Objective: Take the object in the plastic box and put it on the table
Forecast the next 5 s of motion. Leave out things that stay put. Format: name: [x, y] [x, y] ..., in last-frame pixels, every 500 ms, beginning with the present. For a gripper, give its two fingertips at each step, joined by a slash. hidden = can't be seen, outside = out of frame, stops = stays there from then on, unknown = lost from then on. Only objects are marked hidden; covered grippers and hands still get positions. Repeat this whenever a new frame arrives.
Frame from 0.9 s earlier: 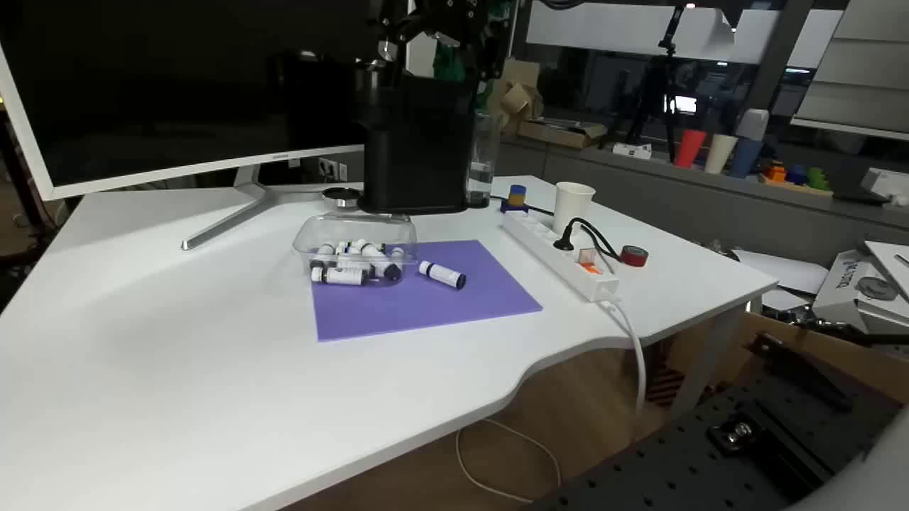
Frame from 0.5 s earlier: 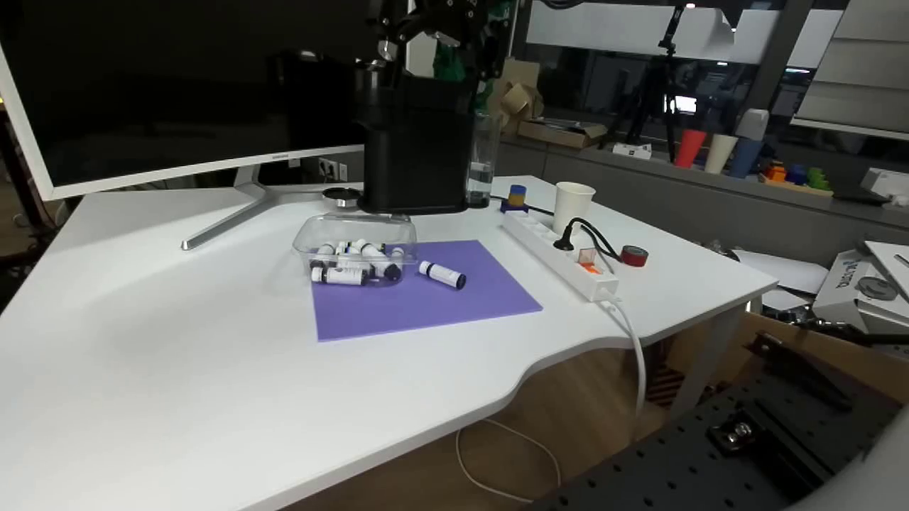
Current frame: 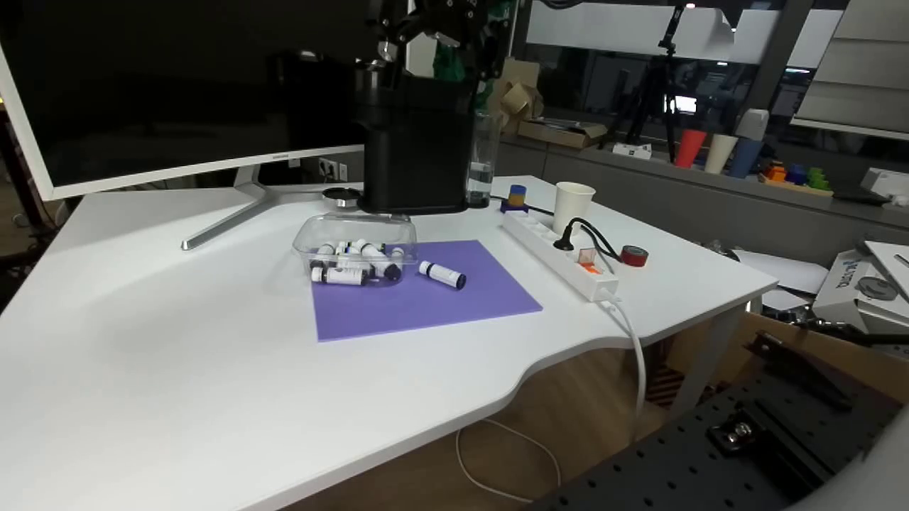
small bottle with white label and cap: [379, 261] [379, 261] [379, 261] [379, 261] [379, 261] [379, 261] [372, 243] [401, 196] [448, 180] [467, 213] [470, 238]
black robot gripper: [401, 78]/[467, 74] [394, 127]/[454, 116] [381, 181]/[431, 168] [362, 222]/[408, 205] [351, 244]/[395, 227] [352, 255]/[376, 246] [352, 237]/[369, 232] [385, 182]/[398, 178] [437, 165]/[450, 163] [454, 201]/[469, 200] [453, 217]/[478, 217]

